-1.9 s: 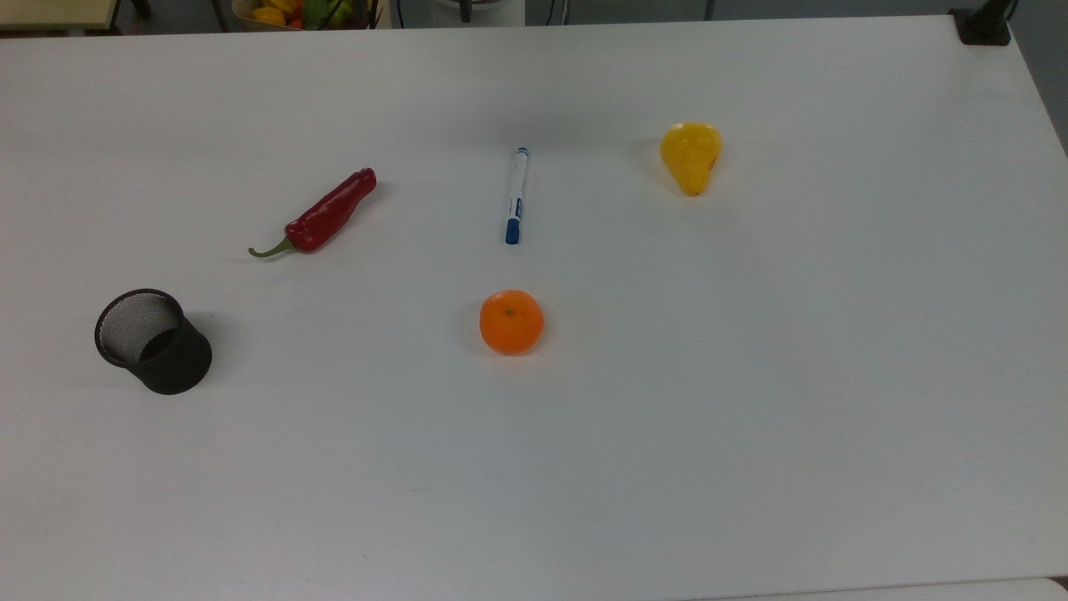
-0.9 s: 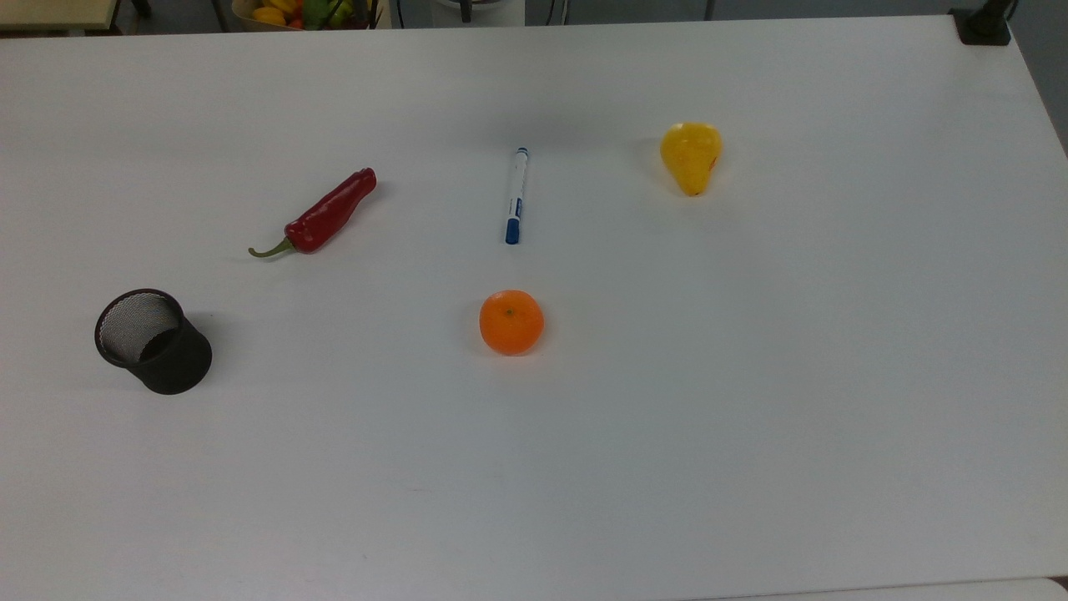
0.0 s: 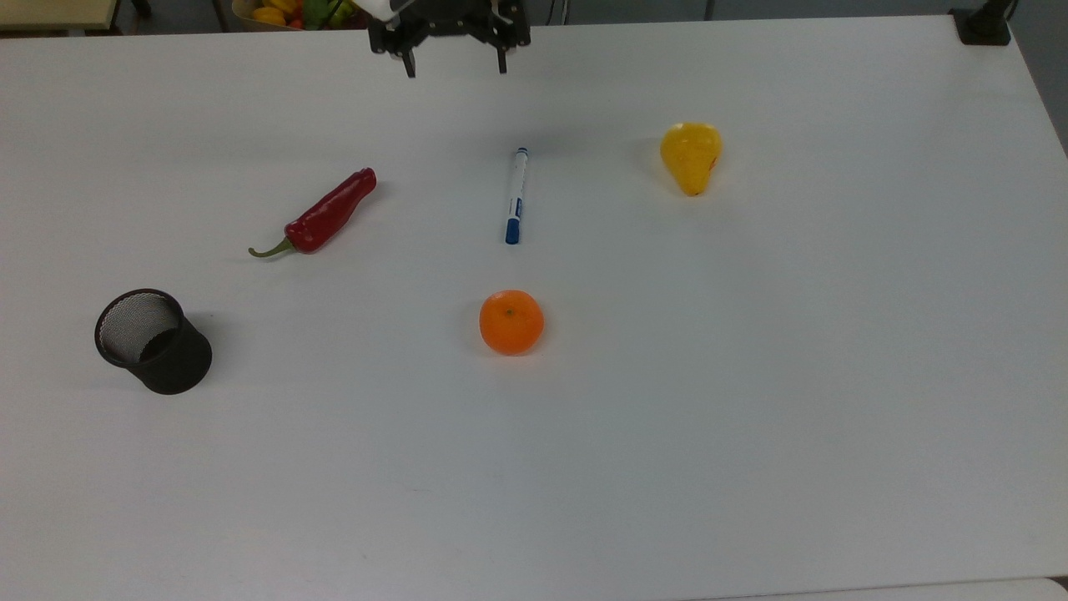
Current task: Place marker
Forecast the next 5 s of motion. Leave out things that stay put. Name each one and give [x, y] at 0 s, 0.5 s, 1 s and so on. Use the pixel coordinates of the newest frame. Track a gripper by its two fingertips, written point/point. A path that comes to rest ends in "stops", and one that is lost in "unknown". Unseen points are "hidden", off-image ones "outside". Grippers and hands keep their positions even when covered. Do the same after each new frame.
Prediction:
white marker with blue cap: [517, 197] [517, 197] [517, 197] [517, 197] [500, 195] [504, 195] [501, 194] [484, 183] [450, 167] [350, 165] [233, 179]
gripper: [416, 75]/[499, 70] [450, 151]/[524, 154] [467, 197]/[535, 201] [475, 218]/[533, 221] [490, 223]/[517, 225] [496, 224]/[509, 225] [495, 224]/[507, 225] [474, 212]/[488, 213] [433, 194]/[448, 196] [329, 182]/[345, 185] [202, 196]/[219, 200]

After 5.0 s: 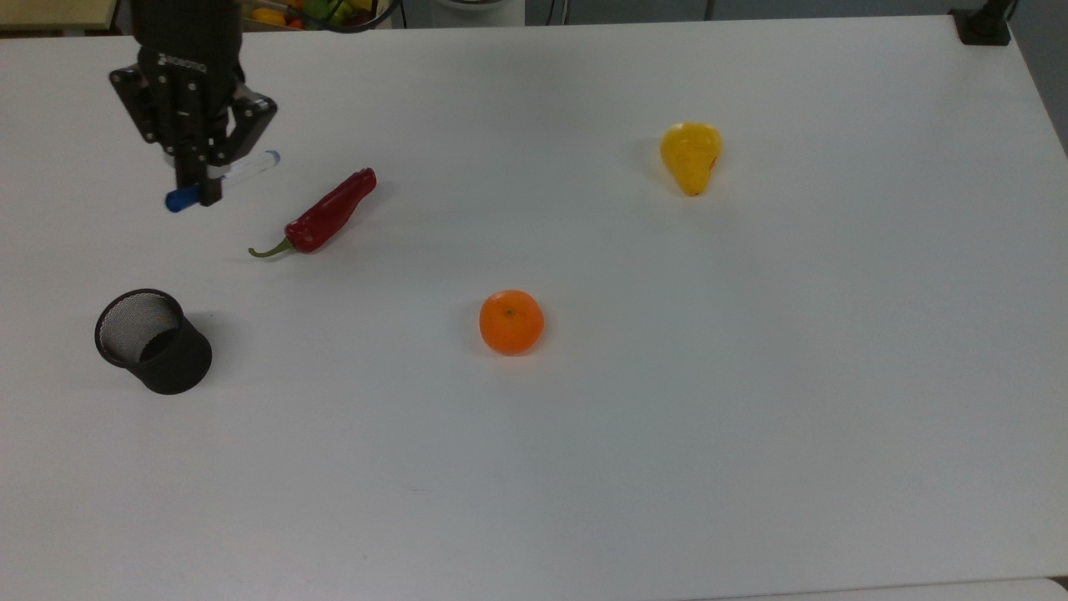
white marker with blue cap: [222, 180] [128, 230] [99, 273] [87, 298] [93, 314] [100, 326] [123, 337] [137, 342] stops
gripper: [191, 197]/[208, 202] [92, 237]/[108, 243] [61, 281]/[76, 288] [53, 306]/[67, 313] [55, 325]/[68, 332] [68, 334]/[81, 341] [61, 328]/[97, 347] [46, 308]/[118, 346] [29, 299]/[103, 338] [74, 267]/[151, 302] [185, 172]/[267, 198]

